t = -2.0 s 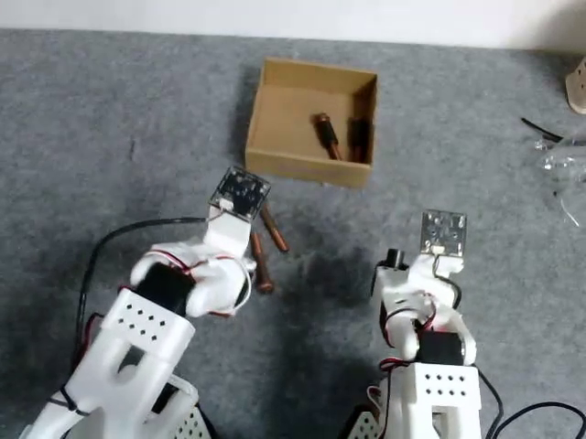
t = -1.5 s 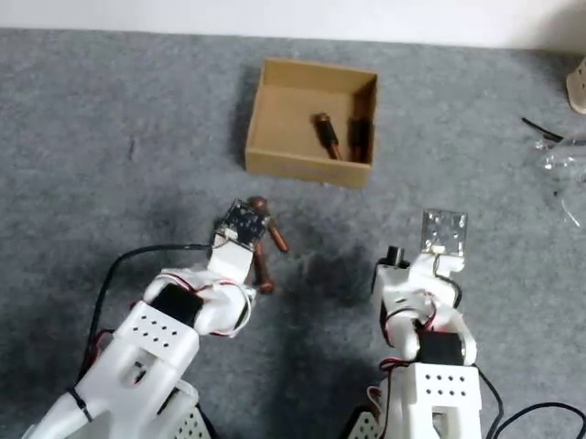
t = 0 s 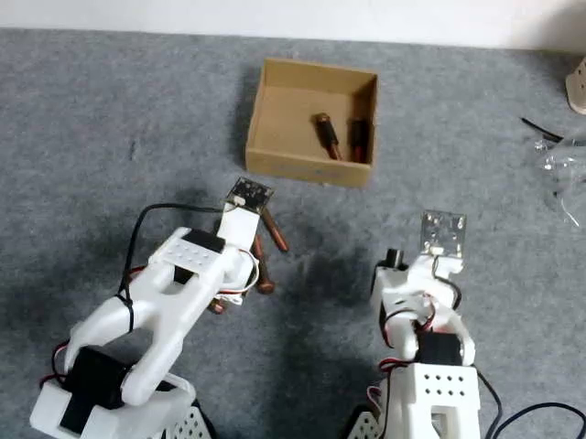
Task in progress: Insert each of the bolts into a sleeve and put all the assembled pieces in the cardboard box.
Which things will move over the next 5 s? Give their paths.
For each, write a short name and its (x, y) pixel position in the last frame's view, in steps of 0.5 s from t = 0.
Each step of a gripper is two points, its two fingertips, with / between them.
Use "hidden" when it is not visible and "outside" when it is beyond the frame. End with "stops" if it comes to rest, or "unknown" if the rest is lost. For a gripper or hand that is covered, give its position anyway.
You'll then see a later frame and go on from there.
copper bolt: (230, 284) hidden hidden (144, 225) (146, 231) (146, 231) (146, 231) (146, 229) stops
left gripper: (227, 276)/(237, 282) (188, 249)/(192, 258) (135, 232)/(137, 242) (138, 221)/(142, 233) (131, 220)/(141, 236) (118, 217)/(139, 213) (139, 238)/(163, 220) (148, 248)/(167, 230) (151, 246)/(169, 226) (152, 234)/(169, 212) (155, 237)/(166, 216)

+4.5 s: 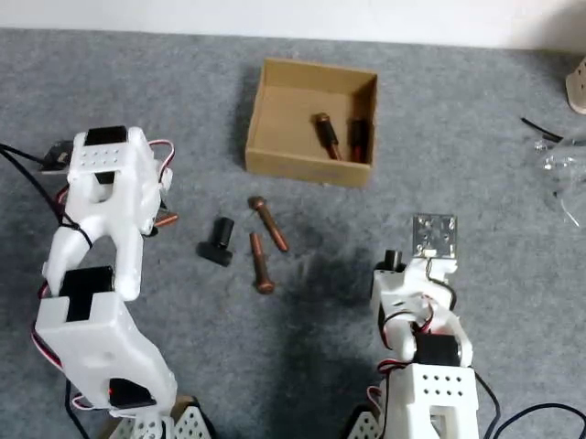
copper bolt: (146, 229) (146, 226) (144, 219) (142, 223) (140, 227) (128, 223) (103, 207) (78, 192) (74, 205) (75, 225) (113, 197)
left gripper: (152, 234)/(169, 212) (155, 237)/(166, 216) (152, 230)/(158, 216) (151, 233)/(157, 221) (149, 237)/(156, 227) (139, 236)/(146, 227) (114, 226)/(124, 218) (90, 216)/(101, 209) (86, 229)/(97, 221) (86, 247)/(99, 238) (119, 220)/(132, 216)

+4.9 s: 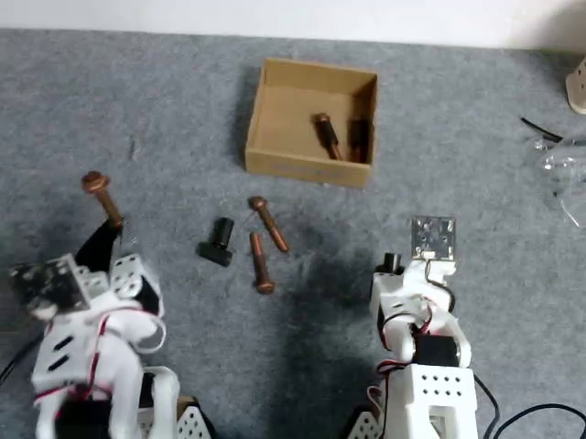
copper bolt: (105, 200) (144, 184) (161, 179) (181, 168) (221, 174) (233, 178) (236, 180) (240, 182) (239, 181) (247, 188) (250, 189)
black sleeve: (391, 265) (360, 252) (296, 245) (276, 245) (272, 230) (271, 228) (272, 230) (272, 232) (272, 232) (273, 232) (274, 226)
left gripper: (112, 224)/(125, 220) (148, 203)/(161, 199) (165, 197)/(178, 192) (186, 185)/(199, 180) (228, 192)/(242, 188) (240, 197)/(253, 192) (243, 199)/(257, 194) (246, 201)/(260, 197) (245, 201)/(259, 197) (252, 207)/(265, 203) (256, 215)/(299, 225)
right gripper: (381, 268)/(401, 270) (350, 256)/(370, 253) (288, 251)/(304, 243) (267, 248)/(282, 237) (263, 232)/(279, 220) stops

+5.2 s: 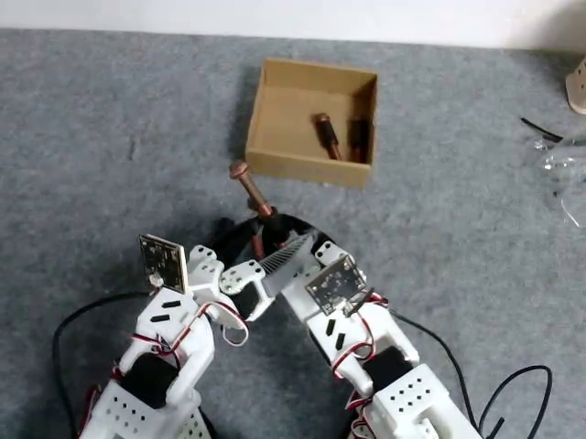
left gripper: (257, 219)/(313, 233) (257, 219)/(313, 232) (255, 216)/(311, 232) (252, 213)/(312, 233) (250, 209)/(310, 230) (248, 205)/(306, 226) (241, 201)/(298, 219) (233, 198)/(289, 211) (235, 197)/(292, 212) (241, 193)/(298, 206) (247, 184)/(306, 194)

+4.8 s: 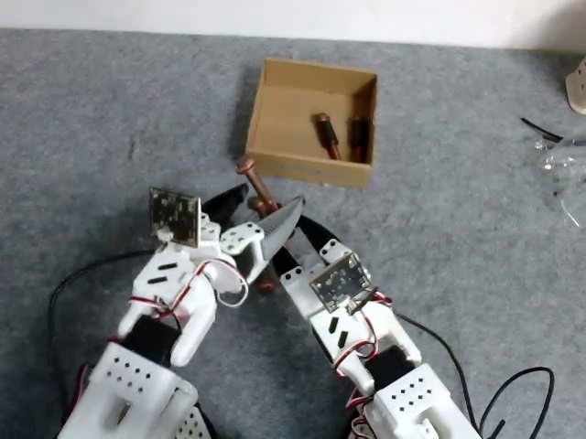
copper bolt: (258, 185) (259, 185) (266, 195) (271, 196) (284, 226) (287, 225) (307, 219) (327, 214) (347, 209) (341, 182) (335, 156)
black sleeve: (281, 220) hidden (281, 220) (281, 220) (283, 221) (286, 222) (306, 216) (326, 210) (346, 204) (340, 178) (334, 152)
left gripper: (245, 187)/(303, 198) (248, 180)/(309, 190) (255, 177)/(322, 186) (259, 177)/(325, 187) (252, 177)/(309, 187) (180, 165)/(230, 152) (175, 178)/(210, 169) (170, 191)/(191, 187) (165, 205)/(171, 205) stops
right gripper: (272, 226)/(289, 214) (272, 226)/(289, 214) (272, 226)/(289, 214) (272, 226)/(290, 214) (272, 226)/(290, 214) (275, 224)/(292, 213) (295, 218)/(313, 208) (315, 212)/(335, 203) (335, 207)/(356, 198) (331, 181)/(351, 174) (326, 156)/(345, 149)

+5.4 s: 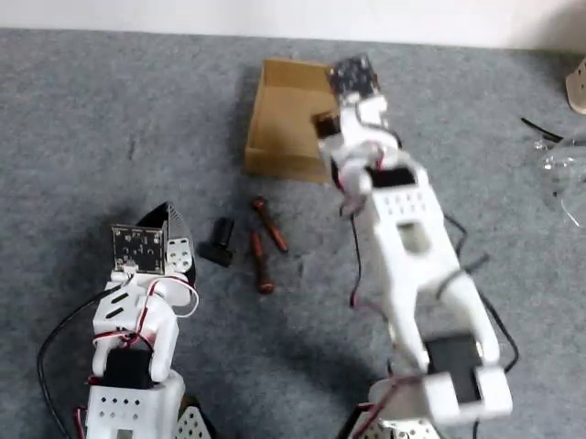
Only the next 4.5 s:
copper bolt: (330, 135) hidden hidden hidden (344, 148) stops
black sleeve: (329, 132) hidden hidden hidden (344, 146) stops
copper bolt with black sleeve: (328, 136) (328, 136) (326, 137) (316, 139) (296, 147) hidden hidden hidden hidden hidden
right gripper: (322, 135)/(341, 129) (329, 136)/(348, 132) (330, 137)/(354, 132) (334, 123)/(363, 119) (355, 93)/(381, 93) (380, 80)/(399, 78) (395, 136)/(409, 134) (383, 240)/(396, 237) (342, 259)/(353, 256) (297, 270)/(306, 265)

